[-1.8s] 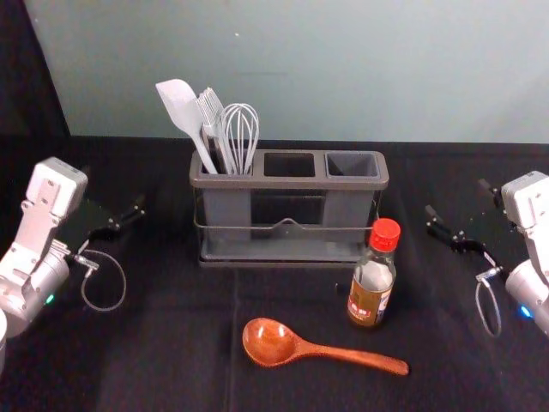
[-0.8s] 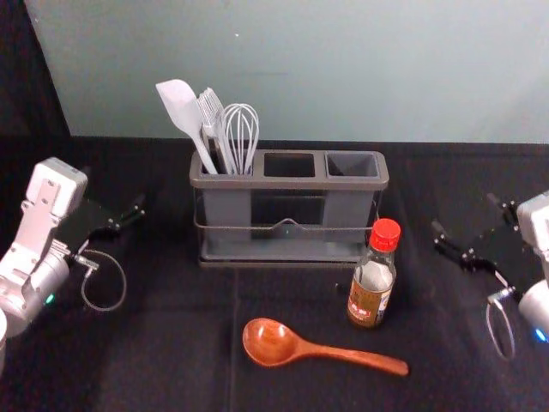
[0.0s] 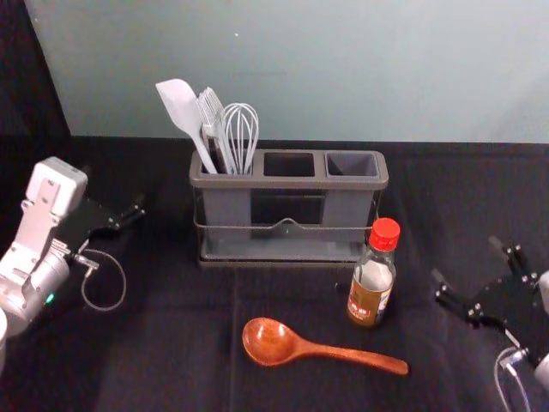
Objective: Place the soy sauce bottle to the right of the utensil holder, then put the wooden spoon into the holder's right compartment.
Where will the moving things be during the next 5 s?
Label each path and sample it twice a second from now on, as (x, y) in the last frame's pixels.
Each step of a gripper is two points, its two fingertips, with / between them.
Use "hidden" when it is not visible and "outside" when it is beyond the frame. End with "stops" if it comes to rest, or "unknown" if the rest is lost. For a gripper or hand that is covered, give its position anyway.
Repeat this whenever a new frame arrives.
soy sauce bottle with red cap: (372, 274) (372, 274) (372, 274) (372, 274) (372, 274) (372, 274) (378, 272) (384, 271) (400, 268) (436, 254) (450, 233)
robot's right gripper: (436, 274)/(489, 242) (427, 297)/(483, 262) (389, 294)/(445, 260) (366, 267)/(421, 238) (348, 249)/(401, 221) (342, 238)/(393, 212) (357, 228)/(385, 214) (365, 225)/(386, 214) (385, 218)/(406, 207) (423, 211)/(442, 199) (443, 186)/(461, 175)

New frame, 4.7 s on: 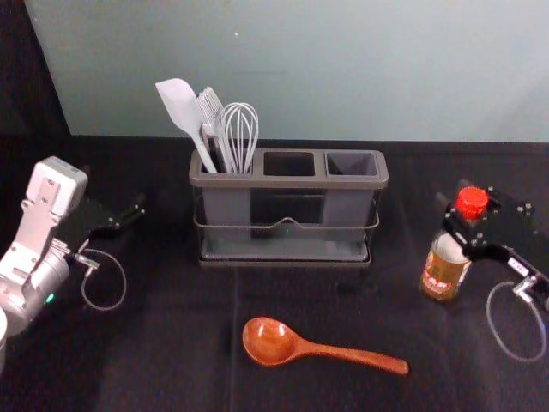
soy sauce bottle with red cap: (452, 246) (449, 224) (425, 213) (413, 207) (408, 203) (405, 208) stops
robot's right gripper: (438, 202)/(456, 190) (436, 180)/(453, 169) (409, 172)/(426, 160) (399, 166)/(415, 155) (395, 162)/(411, 152) (389, 166)/(419, 148) (394, 164)/(439, 137) (410, 197)/(457, 167) (407, 252)/(450, 214) (379, 309)/(415, 263) (348, 337)/(379, 289)

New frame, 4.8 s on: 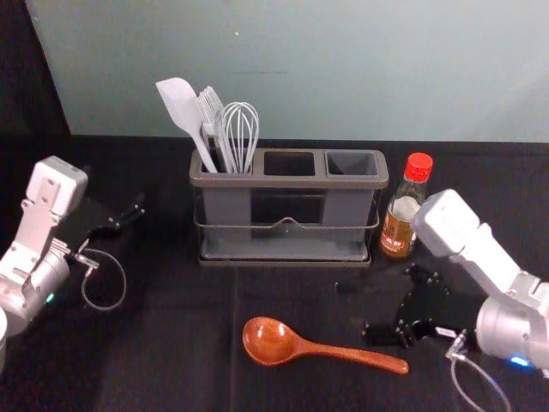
robot's right gripper: (359, 324)/(392, 277) (341, 359)/(370, 308) (334, 373)/(359, 320) (330, 379)/(354, 325) (330, 378)/(354, 325) (330, 378)/(355, 325) (330, 378)/(355, 325) (330, 378)/(355, 325) (331, 378)/(355, 325) (321, 376)/(343, 322) (316, 381)/(338, 329)

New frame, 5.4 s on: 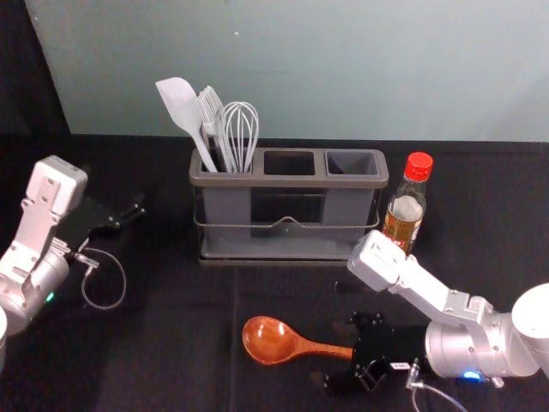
wooden spoon: (314, 346) (314, 346) (317, 346) (321, 346) (325, 345) (348, 325) (364, 265) (359, 228) (373, 199) (397, 168) (406, 160)
robot's right gripper: (317, 382)/(337, 331) (319, 372)/(333, 338) (325, 368)/(335, 344) (330, 360)/(334, 352) (333, 365)/(336, 356) (368, 341)/(373, 332) (368, 269)/(374, 262) (369, 254)/(375, 247) (382, 222)/(389, 215) (411, 191)/(418, 184) (416, 186)/(423, 180)

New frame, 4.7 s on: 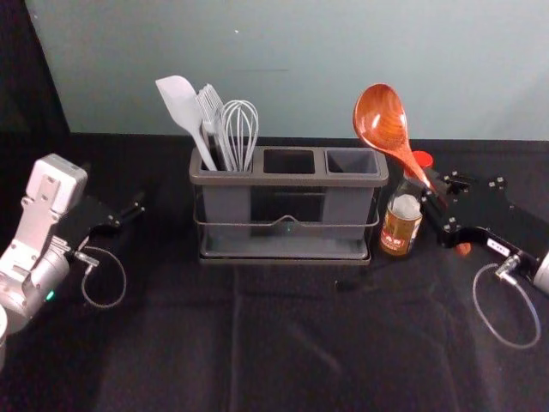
wooden spoon: (405, 159) (406, 161) (405, 154) (379, 112) (349, 84) (329, 73) (320, 68) (321, 69) (324, 80) (331, 89) (330, 100)
robot's right gripper: (413, 188)/(421, 181) (416, 187)/(423, 180) (414, 184)/(422, 177) (381, 131)/(389, 126) (346, 107)/(354, 103) (329, 98)/(337, 94) (319, 93)/(327, 90) (320, 95)/(328, 93) (322, 105)/(330, 102) (331, 112)/(339, 108) (332, 115)/(343, 111)

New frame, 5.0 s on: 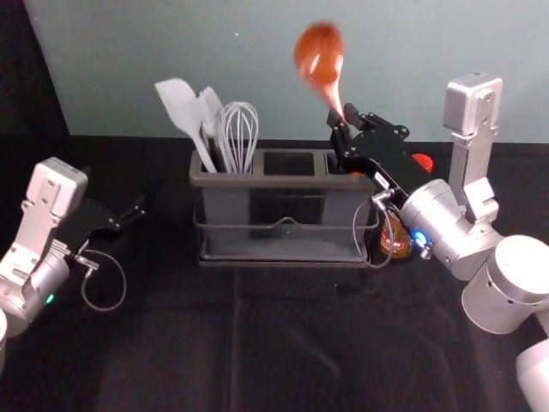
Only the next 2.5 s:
wooden spoon: (330, 100) (340, 164) stops
robot's right gripper: (332, 115)/(343, 111) (323, 111)/(359, 98) (355, 146)/(408, 120) (413, 178)/(465, 146) (474, 180)/(530, 157) (455, 164)/(509, 144)

